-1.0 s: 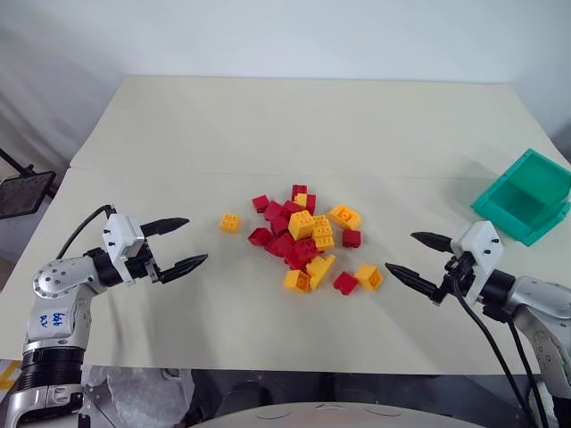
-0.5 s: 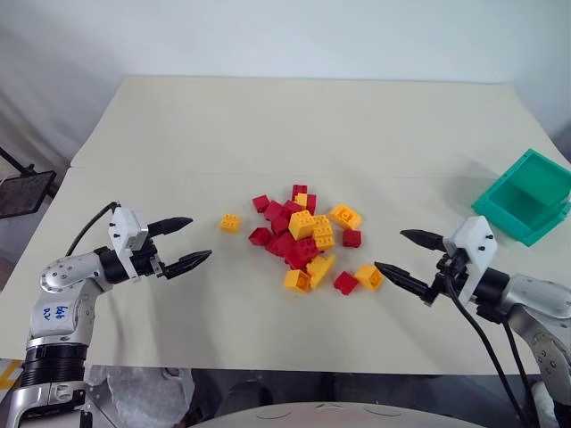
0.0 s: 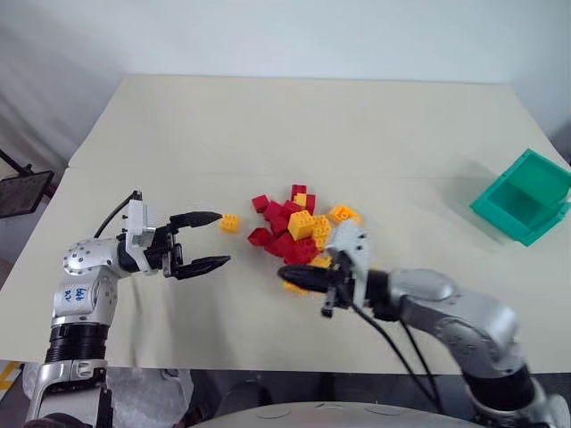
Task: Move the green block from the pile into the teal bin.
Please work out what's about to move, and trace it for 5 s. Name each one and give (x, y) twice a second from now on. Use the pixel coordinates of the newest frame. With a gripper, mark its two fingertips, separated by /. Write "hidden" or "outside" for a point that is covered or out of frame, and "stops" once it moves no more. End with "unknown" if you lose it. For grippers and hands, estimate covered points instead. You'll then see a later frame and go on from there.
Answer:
green block: hidden hidden (314, 217) (308, 227) (306, 229) (305, 232) (305, 233) (306, 234) (301, 234) stops
yellow square block: (302, 225) (294, 223) (325, 215) (338, 213) (340, 214) (343, 215) (344, 215) hidden hidden hidden hidden
long yellow block: (322, 232) hidden (325, 194) (328, 195) (331, 195) (333, 195) (333, 195) (331, 194) hidden hidden hidden
red square block: (295, 259) (288, 259) (288, 259) (290, 260) (291, 261) (291, 263) (289, 264) (284, 265) (270, 269) (256, 274) (253, 275)
red square block: (285, 244) (279, 245) (282, 242) (285, 241) (287, 242) (288, 242) (288, 243) (286, 243) (284, 243) (282, 243) (277, 255)
red square block: (305, 250) hidden (302, 250) (305, 251) (307, 252) (309, 253) (308, 254) (304, 254) (296, 257) (288, 260) (286, 260)
left gripper: (222, 216)/(231, 258) (223, 218)/(231, 259) (226, 218)/(236, 258) (230, 217)/(238, 258) (230, 217)/(239, 257) (231, 217)/(239, 257) (231, 219)/(239, 259) (229, 225)/(239, 266) stops
right gripper: (278, 270)/(277, 274) (269, 239)/(269, 242) (307, 215)/(307, 217) (325, 214)/(322, 222) (338, 208)/(330, 229) (351, 202)/(338, 237) (331, 203)/(319, 239) (298, 223)/(293, 258) (300, 222)/(296, 251) (301, 220)/(299, 244) (306, 221)/(303, 239)

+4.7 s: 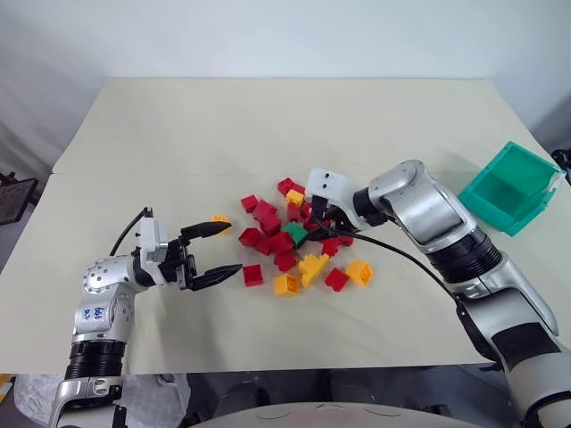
green block: (295, 234) (303, 234) (310, 234) (337, 218) (416, 183) (551, 175) (514, 186) (424, 221) (406, 220) (417, 210) (476, 184)
red square block: (282, 243) (274, 263) (265, 283) (257, 295) (248, 294) (245, 294) (247, 294) stops
left gripper: (232, 224)/(243, 266) (233, 223)/(244, 265) (233, 222)/(245, 264) (247, 221)/(259, 263) (290, 210)/(300, 254) (347, 178)/(362, 219) (329, 177)/(347, 214) (299, 188)/(316, 223) (304, 191)/(317, 230) (310, 190)/(322, 231) (324, 190)/(336, 231)
right gripper: (305, 220)/(302, 239) (307, 221)/(303, 239) (308, 222)/(303, 240) (332, 205)/(324, 222) (411, 168)/(401, 185) (536, 167)/(537, 180) (512, 164)/(509, 172) (492, 173)/(476, 182) (443, 198)/(408, 213) (429, 202)/(399, 212) (486, 177)/(461, 180)

